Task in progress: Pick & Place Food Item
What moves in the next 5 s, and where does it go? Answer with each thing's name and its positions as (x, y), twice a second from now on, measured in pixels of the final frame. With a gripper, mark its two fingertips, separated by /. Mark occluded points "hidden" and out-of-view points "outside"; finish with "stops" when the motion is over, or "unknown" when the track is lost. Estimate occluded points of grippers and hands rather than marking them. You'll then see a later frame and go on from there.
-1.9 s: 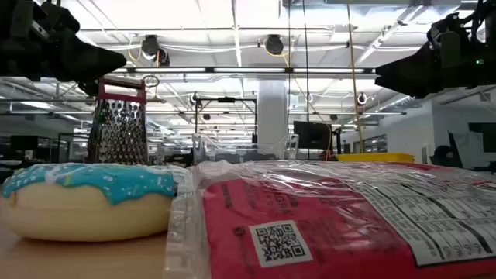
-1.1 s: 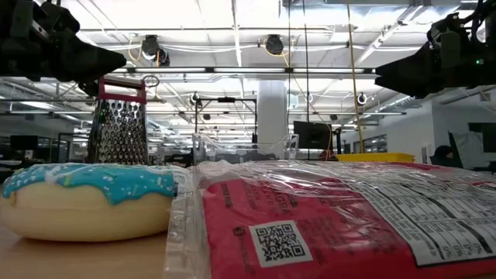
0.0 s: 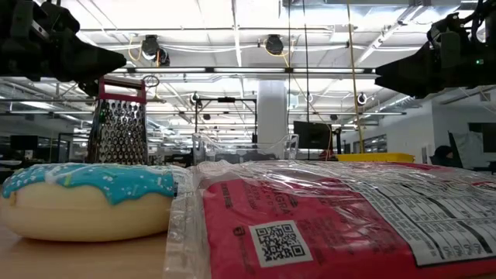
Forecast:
robot's right gripper: (377, 91)/(375, 98) (377, 90)/(375, 98) (377, 90)/(375, 98) (377, 90)/(375, 98) (377, 86)/(375, 99) (375, 77)/(375, 104) (376, 44)/(366, 79) (385, 19)/(356, 59) (410, 175)/(366, 166) (441, 203)/(394, 193) (436, 204)/(406, 198)

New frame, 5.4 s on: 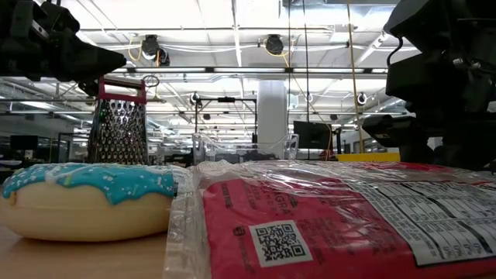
blue cylindrical can: hidden hidden hidden (337, 86) (335, 109) (357, 132) (373, 143) (378, 149) hidden hidden hidden
robot's left gripper: (125, 61)/(123, 58) (125, 61)/(123, 58) (125, 61)/(123, 58) (124, 33)/(122, 30) stops
robot's right gripper: (431, 204)/(413, 200) (413, 172)/(401, 170) (376, 100)/(370, 101) (338, 85)/(336, 88) (336, 120)/(338, 121) (371, 137)/(376, 137) (380, 149)/(385, 149) (382, 154)/(388, 154) (378, 151)/(390, 150) (327, 91)/(330, 101) (393, 17)/(364, 36)

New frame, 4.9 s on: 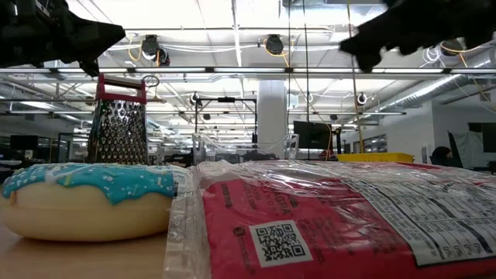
gray cylindrical can: hidden hidden hidden hidden hidden (459, 167) (443, 100) (416, 94) (388, 107) (360, 121) (367, 127)
robot's right gripper: (362, 28)/(344, 43) (475, 108)/(420, 114) outside/(443, 184) outside/(447, 197) (486, 205)/(461, 201) (475, 182)/(454, 180) (451, 97)/(433, 99) (414, 76)/(403, 81) (370, 107)/(368, 110) (356, 124)/(357, 125) (364, 132)/(366, 132)

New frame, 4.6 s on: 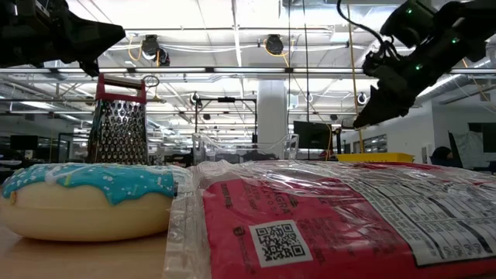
gray cylindrical can: (354, 123) (370, 129) hidden hidden hidden hidden hidden hidden hidden hidden hidden
robot's left gripper: (124, 32)/(123, 29) (125, 32)/(123, 29) (124, 32)/(123, 29) (124, 32)/(123, 29) (124, 32)/(123, 29) (124, 32)/(123, 29) (124, 32)/(123, 29) (124, 32)/(123, 29) (124, 32)/(123, 29) (124, 32)/(123, 29) (120, 17)/(118, 13)
robot's right gripper: (357, 126)/(358, 127) (367, 133)/(370, 133) (380, 139)/(384, 139) (382, 151)/(385, 151) (379, 154)/(386, 154) (379, 155)/(388, 155) (378, 154)/(388, 154) (377, 154)/(386, 154) (334, 69)/(332, 80) outside/(371, 12) outside

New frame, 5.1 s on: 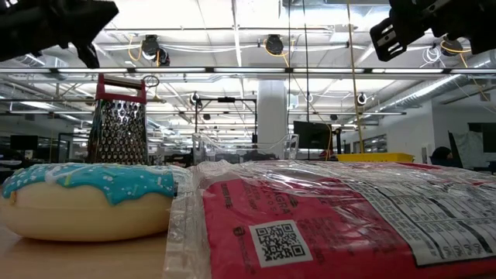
small dark-capped container: hidden hidden hidden hidden hidden hidden hidden (222, 150) (259, 112) (280, 54) (279, 55)
robot's left gripper: (117, 8)/(115, 3) outside (136, 34)/(133, 25) (189, 74)/(185, 57) (200, 151)/(198, 151) (198, 183)/(196, 189) (197, 187)/(194, 191) (206, 175)/(206, 177) (256, 112)/(256, 115) (276, 53)/(276, 58) (276, 52)/(276, 57)
robot's right gripper: outside outside/(381, 6) outside/(377, 11) outside/(377, 11) outside/(378, 13) outside/(378, 13) outside/(378, 13) outside/(378, 14) (352, 37)/(339, 52) (305, 46)/(301, 69) (274, 36)/(271, 66)

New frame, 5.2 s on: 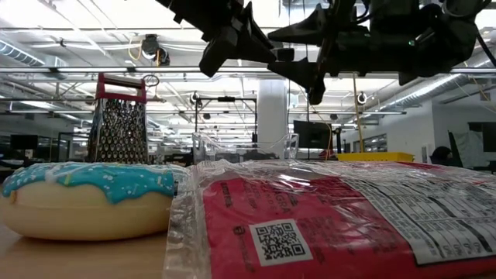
small dark-capped container: (278, 55) (278, 55) (278, 55) (278, 53) (295, 55) hidden hidden hidden hidden hidden hidden
robot's left gripper: (274, 53)/(274, 59) (274, 54)/(275, 59) (275, 54)/(276, 58) (273, 37)/(280, 46) (258, 32)/(266, 32) (222, 67)/(228, 64) (218, 78)/(224, 74) (218, 77)/(224, 72) (219, 75)/(225, 69) (223, 83)/(225, 74) (230, 155)/(233, 153)
robot's right gripper: (271, 39)/(269, 65) (270, 50)/(270, 59) (270, 50)/(270, 57) (270, 49)/(270, 56) (288, 52)/(288, 58) (327, 94)/(329, 96) (373, 137)/(377, 137) (384, 145)/(389, 145) (382, 145)/(393, 144) (360, 131)/(368, 133) (348, 109)/(352, 114)

